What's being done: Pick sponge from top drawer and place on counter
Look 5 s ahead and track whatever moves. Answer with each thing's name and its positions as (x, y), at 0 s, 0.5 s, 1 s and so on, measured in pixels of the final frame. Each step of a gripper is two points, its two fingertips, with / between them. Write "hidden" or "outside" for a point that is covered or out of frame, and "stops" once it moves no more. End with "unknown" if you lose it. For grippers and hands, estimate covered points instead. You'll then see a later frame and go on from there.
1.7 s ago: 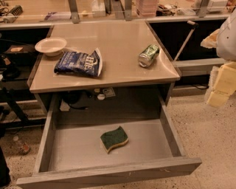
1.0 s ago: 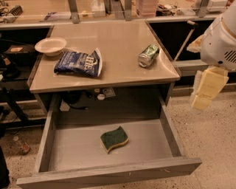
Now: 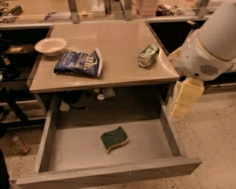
robot gripper with yellow fingers: (175, 120)/(169, 57) (156, 126)/(151, 67) (146, 130)/(140, 74) (140, 135)/(132, 81) (130, 145)/(119, 92) (122, 145)/(109, 94) (115, 145)/(98, 97) (118, 147)/(106, 102) (124, 148)/(112, 105) (123, 151)/(112, 108) (123, 153)/(112, 111)

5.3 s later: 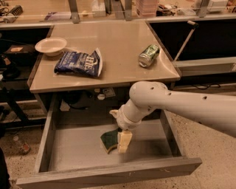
green and yellow sponge: (114, 139) (114, 139) (114, 139) (114, 140) (114, 141) (114, 141) (115, 141) (118, 135) (123, 126) (127, 117) (132, 105)
robot gripper with yellow fingers: (121, 155)/(110, 112) (121, 159)/(110, 117) (122, 161)/(110, 119) (117, 155)/(109, 125) (114, 150)/(110, 132) (114, 149)/(110, 131) (116, 149)/(112, 131) (118, 143)/(115, 125) (122, 135)/(119, 117) (127, 126)/(123, 108) (131, 115)/(127, 96)

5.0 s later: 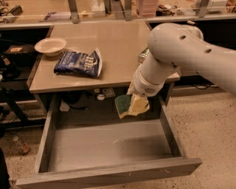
green and yellow sponge: (132, 105) (131, 92) (129, 85) (124, 72) (117, 55) (114, 46) (115, 44) (115, 42) (115, 40) (117, 38) (122, 39)
robot gripper with yellow fingers: (131, 115)/(127, 96) (131, 102)/(126, 82) (129, 95)/(125, 74) (125, 81)/(121, 61) (118, 64)/(115, 46) (116, 55)/(113, 37) (116, 53)/(113, 35) (115, 50)/(113, 34) (116, 48)/(114, 32) (118, 46)/(116, 31) (123, 46)/(121, 31)

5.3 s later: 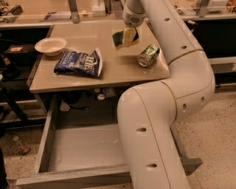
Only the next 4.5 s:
green and yellow sponge: (126, 39) (126, 42) (122, 44) (117, 46) (114, 48) (115, 48) (119, 47) (121, 49) stops
robot gripper with yellow fingers: (126, 47)/(124, 31) (126, 49)/(125, 34) (122, 52)/(121, 37) (118, 54)/(116, 39) (115, 55)/(113, 41) (115, 54)/(113, 40) (120, 54)/(118, 39) (121, 56)/(119, 42) stops

